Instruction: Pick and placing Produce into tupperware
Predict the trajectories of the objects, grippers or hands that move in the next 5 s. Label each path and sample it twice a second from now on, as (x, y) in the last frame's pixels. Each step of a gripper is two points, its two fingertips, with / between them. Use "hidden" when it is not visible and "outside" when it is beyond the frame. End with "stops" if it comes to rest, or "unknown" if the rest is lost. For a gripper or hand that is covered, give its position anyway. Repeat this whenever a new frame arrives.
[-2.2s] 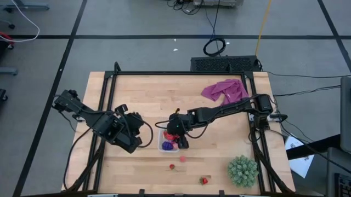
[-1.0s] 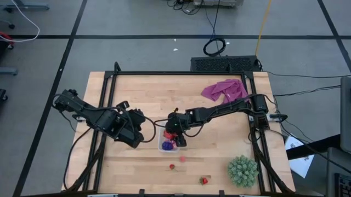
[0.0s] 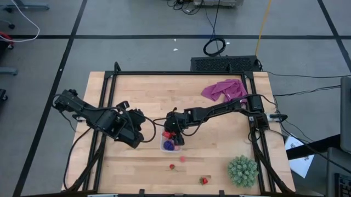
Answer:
robot's left gripper: (138, 116)/(141, 122) (139, 115)/(141, 121) (139, 115)/(141, 121) (139, 115)/(141, 121) (150, 127)/(153, 133) (165, 155)/(166, 161) (170, 162)/(170, 168) (172, 167)/(171, 173) (172, 166)/(171, 174) stops
robot's right gripper: (168, 138)/(167, 130) (169, 138)/(167, 130) (169, 139)/(167, 129) (180, 136)/(178, 125) (207, 143)/(205, 132) (211, 146)/(208, 135) (210, 146)/(208, 134) (208, 142)/(206, 131) stops

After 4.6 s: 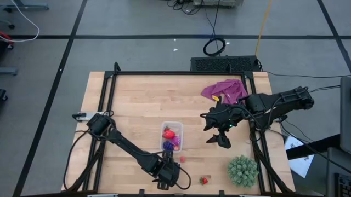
robot's left gripper: (173, 166)/(171, 175) (173, 164)/(171, 173) (172, 164)/(171, 173) (170, 164)/(170, 172) (170, 165)/(169, 172) (170, 166)/(170, 172) (176, 160)/(175, 166) (173, 137)/(174, 142) (176, 135)/(176, 140) (179, 132)/(179, 137) (177, 131)/(177, 136)

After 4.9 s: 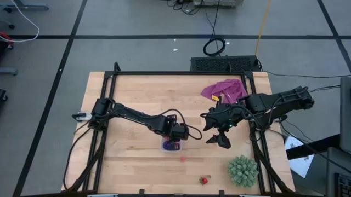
robot's left gripper: (178, 131)/(178, 136) (178, 130)/(178, 137) (176, 128)/(177, 136) (163, 142)/(162, 149) (153, 122)/(154, 130) (147, 116)/(149, 123) stops
robot's right gripper: (206, 143)/(204, 132) (206, 143)/(204, 132) (206, 143)/(204, 132) (204, 164)/(200, 154) (193, 176)/(190, 166) (187, 166)/(186, 156) (184, 163)/(183, 153) (183, 163)/(183, 153) (182, 162)/(182, 153) (182, 161)/(182, 154) (184, 160)/(184, 154)

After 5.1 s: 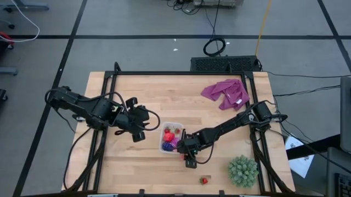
small pink fruit: (184, 157) (184, 158) (184, 157) (183, 156) (183, 156) (183, 156) (183, 157) (184, 159) (183, 155) (179, 146) (175, 136)
robot's right gripper: (184, 160)/(184, 155) (185, 161)/(185, 155) (185, 162)/(185, 155) (183, 160)/(183, 153) (183, 160)/(182, 153) (183, 159)/(182, 154) (183, 159)/(183, 154) (186, 164)/(186, 160) (182, 158)/(181, 153) (175, 140)/(175, 136) (175, 139)/(175, 134)

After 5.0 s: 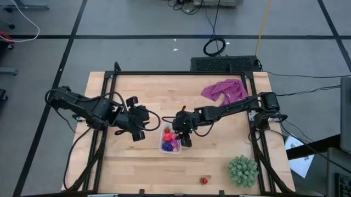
robot's right gripper: (175, 139)/(175, 134) (176, 139)/(175, 135) (175, 139)/(174, 134) (174, 136)/(174, 131) (175, 135)/(174, 131) (175, 137)/(175, 132) (175, 138)/(175, 132) (174, 137)/(173, 131) (199, 166)/(198, 159) (206, 180)/(206, 173) (207, 182)/(206, 175)

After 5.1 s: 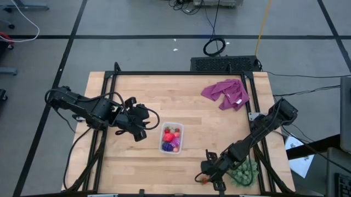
strawberry with green leaves: (203, 181) (203, 181) (203, 180) (202, 178) (199, 170) (198, 165) (197, 163) (197, 162) (197, 162) (197, 162) (198, 159)
robot's right gripper: (207, 182)/(206, 175) (206, 184)/(205, 178) (205, 182)/(204, 176) (203, 180)/(203, 174) (201, 171)/(200, 165) (201, 169)/(200, 163) (200, 167)/(199, 161) (200, 167)/(200, 162) (200, 167)/(200, 160) (199, 165)/(199, 159) (198, 163)/(198, 156)

